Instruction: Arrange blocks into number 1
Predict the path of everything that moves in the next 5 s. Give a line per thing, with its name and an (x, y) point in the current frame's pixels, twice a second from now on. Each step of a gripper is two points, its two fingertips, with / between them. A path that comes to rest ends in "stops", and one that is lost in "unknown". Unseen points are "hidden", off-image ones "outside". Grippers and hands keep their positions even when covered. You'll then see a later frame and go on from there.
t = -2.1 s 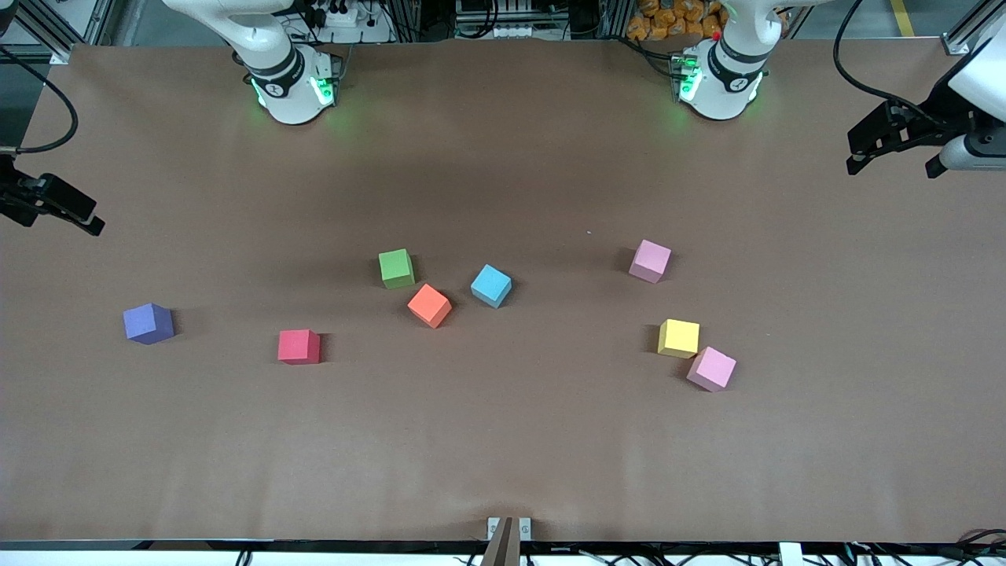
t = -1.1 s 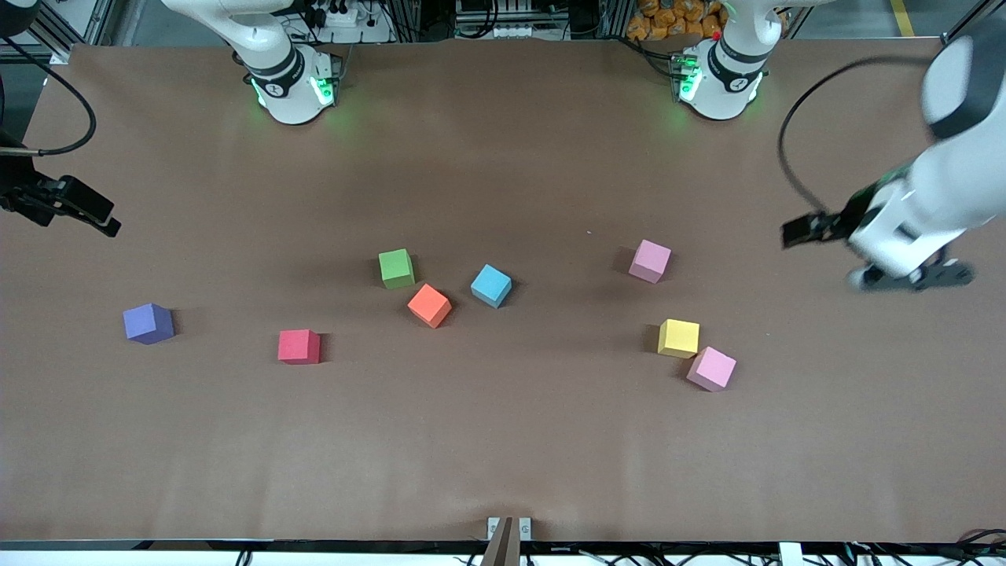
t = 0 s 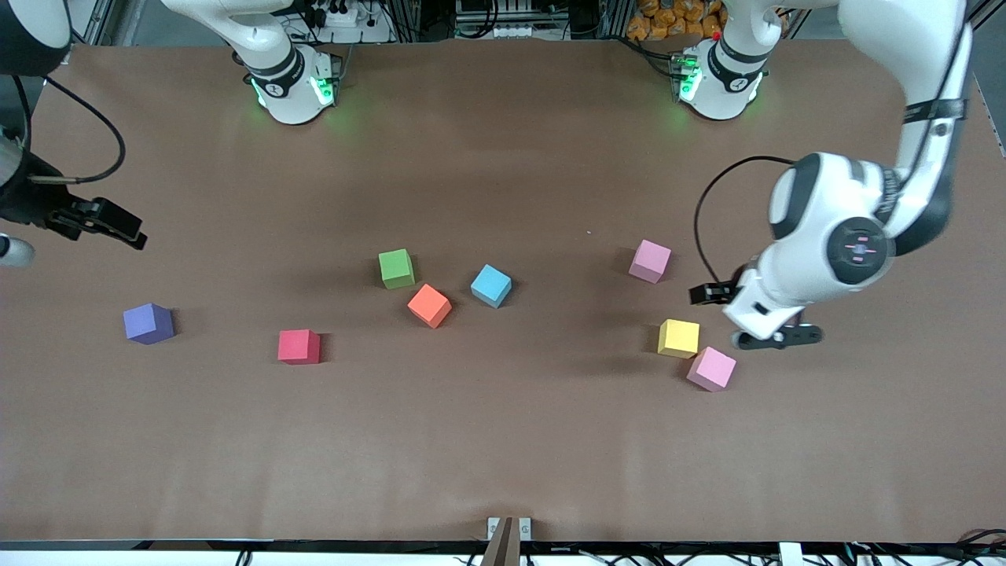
pink block: (651, 261) (651, 261) (651, 261) (651, 261) (651, 261) (651, 261) hidden hidden (527, 210) (477, 174) (462, 146)
robot's left gripper: (699, 301)/(747, 296) (643, 280)/(688, 278) (628, 262)/(671, 268) (628, 256)/(670, 268) (634, 255)/(674, 269) (630, 252)/(669, 265) (631, 255)/(658, 261) (586, 251)/(614, 252) (510, 202)/(538, 202) (459, 166)/(485, 166) (449, 138)/(474, 139)
robot's right gripper: (83, 235)/(143, 244) (108, 252)/(166, 260) (121, 267)/(178, 274) (129, 271)/(185, 277) (143, 273)/(199, 278) (150, 275)/(205, 281) (170, 274)/(224, 284) (186, 306)/(237, 316) (212, 355)/(260, 364) (238, 371)/(283, 377) (253, 361)/(298, 364)

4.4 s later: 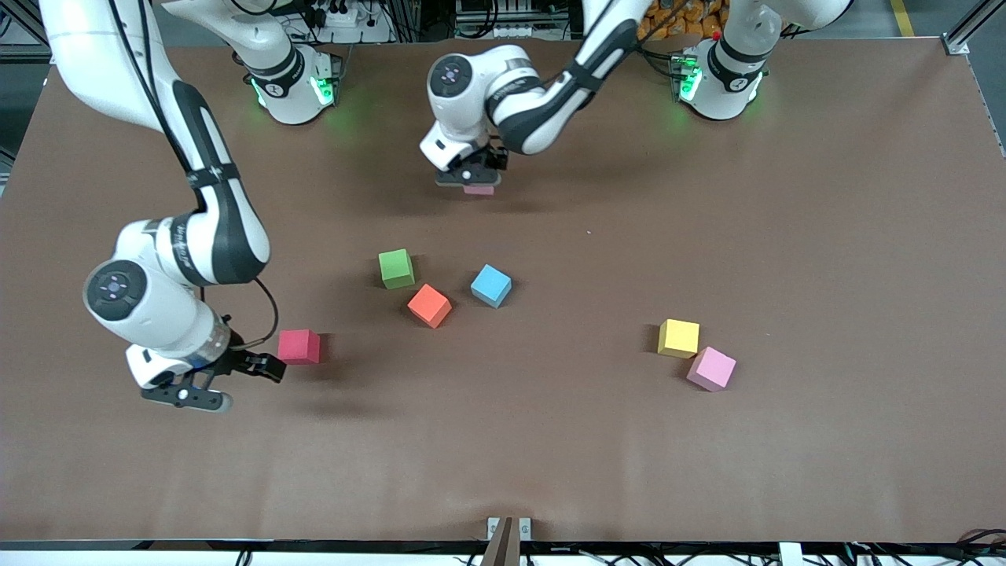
pink block: (479, 179) (462, 146) (461, 143) hidden hidden (459, 140) stops
red block: (299, 346) (299, 346) (299, 346) (299, 346) (299, 346) (295, 342) (322, 298) (368, 246) (411, 205) (435, 182) hidden
robot's left gripper: (464, 171)/(490, 172) (449, 140)/(474, 140) (448, 137)/(473, 137) (437, 133)/(473, 133) (457, 204)/(497, 190) (493, 264)/(523, 235) (495, 296)/(519, 264) (491, 300)/(514, 268) (486, 303)/(509, 272) (482, 299)/(505, 271) (483, 294)/(500, 276)
robot's right gripper: (233, 370)/(278, 378) (252, 363)/(297, 366) (263, 356)/(306, 356) (268, 356)/(310, 356) (280, 355)/(313, 354) (277, 353)/(304, 355) (298, 302)/(325, 306) (367, 250)/(394, 250) (396, 206)/(422, 206) (425, 183)/(450, 184) (436, 177)/(460, 177)

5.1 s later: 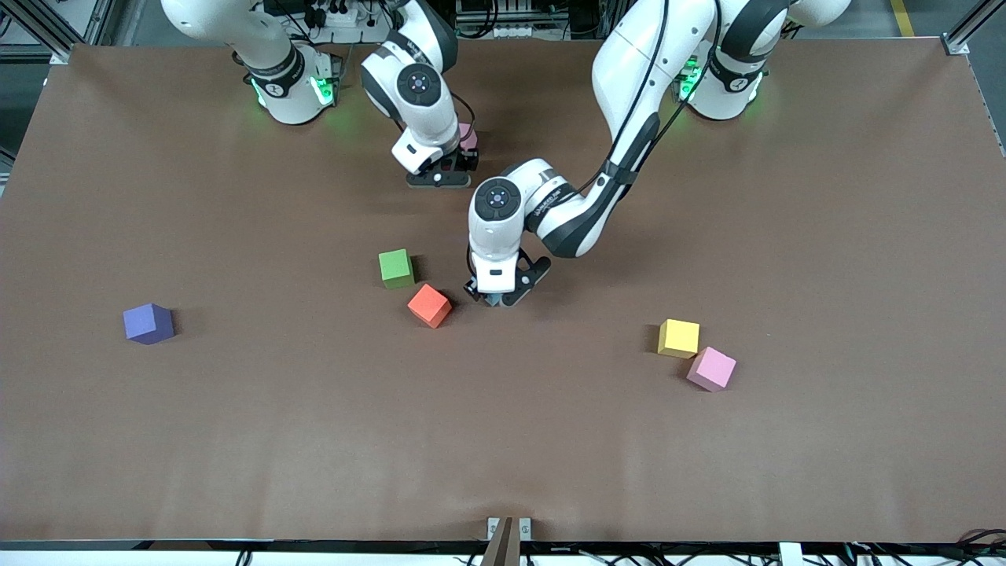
light blue block: (490, 285) hidden hidden hidden hidden hidden hidden hidden hidden hidden (456, 184)
robot's left gripper: (482, 295)/(499, 278) (479, 295)/(498, 281) (478, 294)/(498, 281) (469, 271)/(491, 262) (449, 217)/(473, 212) (450, 208)/(473, 206) (447, 199)/(469, 198) (443, 192)/(465, 191) (438, 185)/(471, 185) (444, 219)/(482, 215) (480, 279)/(520, 266)
robot's right gripper: (439, 173)/(463, 173) (444, 165)/(468, 164) (439, 166)/(477, 165) (397, 172)/(439, 167) (297, 223)/(340, 222) (250, 261)/(294, 266) (265, 309)/(310, 313) (283, 315)/(328, 316) (308, 311)/(353, 309) (307, 315)/(352, 308) (322, 313)/(365, 303)

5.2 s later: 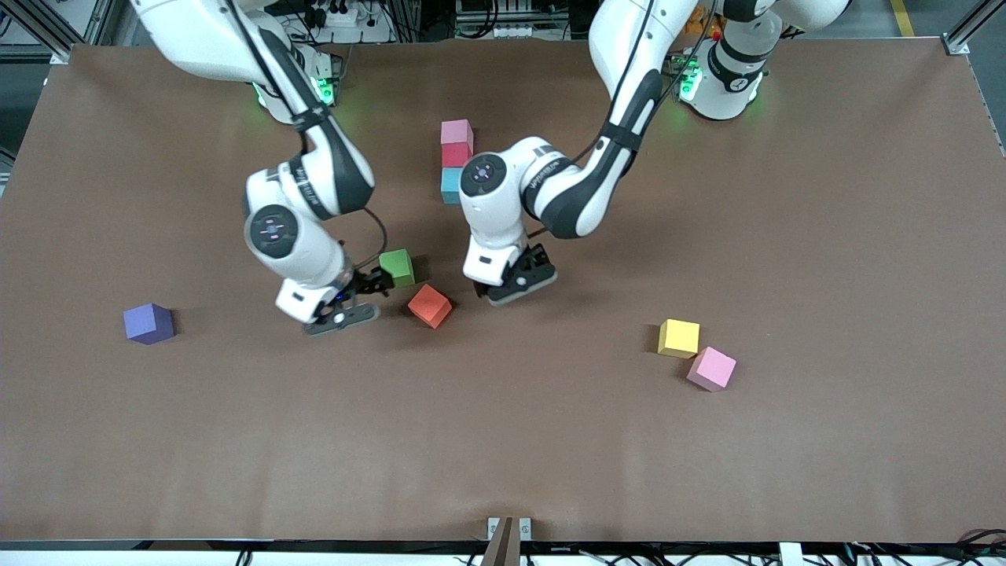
green block: (396, 267) (396, 267) (396, 267) (396, 267) (406, 261) (444, 238) (452, 225) (457, 214) (461, 206) stops
robot's left gripper: (497, 299)/(535, 281) (526, 330)/(559, 303) (528, 335)/(560, 307) (528, 335)/(559, 306) (527, 335)/(558, 306) (526, 338)/(557, 309) (532, 343)/(563, 313) (531, 342)/(561, 312) (523, 341)/(554, 312) (508, 341)/(536, 310) (481, 327)/(501, 293)
robot's right gripper: (343, 304)/(385, 292) (363, 292)/(402, 278) (372, 287)/(410, 272) (376, 279)/(413, 264) (382, 272)/(405, 264) (426, 241)/(450, 238) (452, 214)/(475, 213) (448, 208)/(470, 207) (442, 204)/(475, 202) (416, 214)/(458, 210) (326, 249)/(372, 244)

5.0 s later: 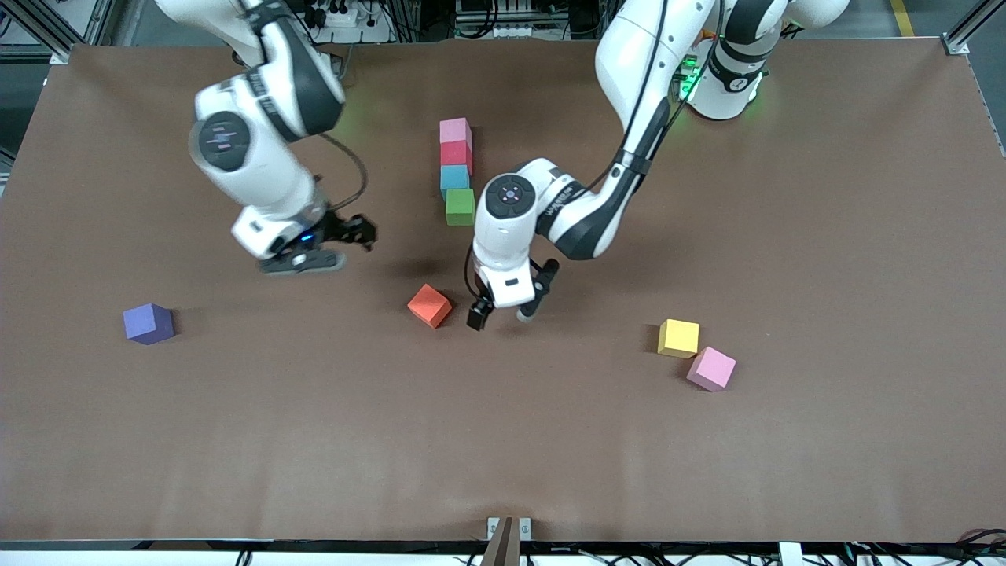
robot's left gripper: (480, 326)/(500, 292) (449, 309)/(470, 278) (436, 316)/(455, 284) (434, 319)/(446, 284) (426, 318)/(441, 285) (421, 314)/(439, 284) (420, 317)/(433, 284) (427, 318)/(430, 280) (449, 323)/(449, 283) (512, 345)/(510, 302) (579, 358)/(578, 314)
robot's right gripper: (323, 250)/(370, 245) (260, 278)/(307, 281) (246, 289)/(292, 293) (233, 294)/(277, 301) (215, 302)/(258, 312) (216, 303)/(258, 315) (220, 306)/(262, 318) (222, 309)/(263, 321) (231, 310)/(272, 324) (291, 307)/(329, 326) (385, 281)/(414, 310)

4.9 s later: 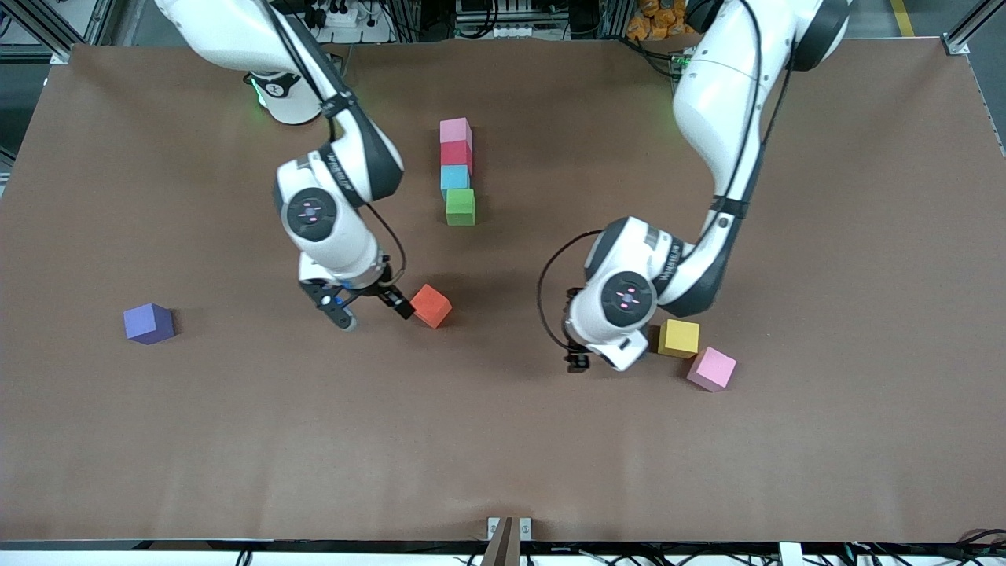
orange block: (429, 305) (429, 305) (429, 305) (429, 305) (429, 305) (432, 299) (453, 269) (468, 243) (465, 238) (462, 233) (461, 231)
robot's left gripper: (569, 358)/(568, 313) (625, 345)/(628, 301) (659, 344)/(663, 301) (679, 355)/(685, 312) (684, 356)/(691, 313) (702, 360)/(710, 318) (712, 359)/(731, 320) (724, 349)/(756, 316) (738, 330)/(781, 306) (779, 276)/(832, 260) (805, 231)/(869, 223)
robot's right gripper: (376, 283)/(406, 311) (399, 280)/(427, 309) (409, 283)/(437, 311) (415, 289)/(442, 316) (417, 290)/(441, 314) (421, 295)/(442, 307) (444, 258)/(469, 262) (461, 231)/(486, 232) (453, 226)/(477, 227) (450, 225)/(474, 226) (443, 226)/(482, 228)

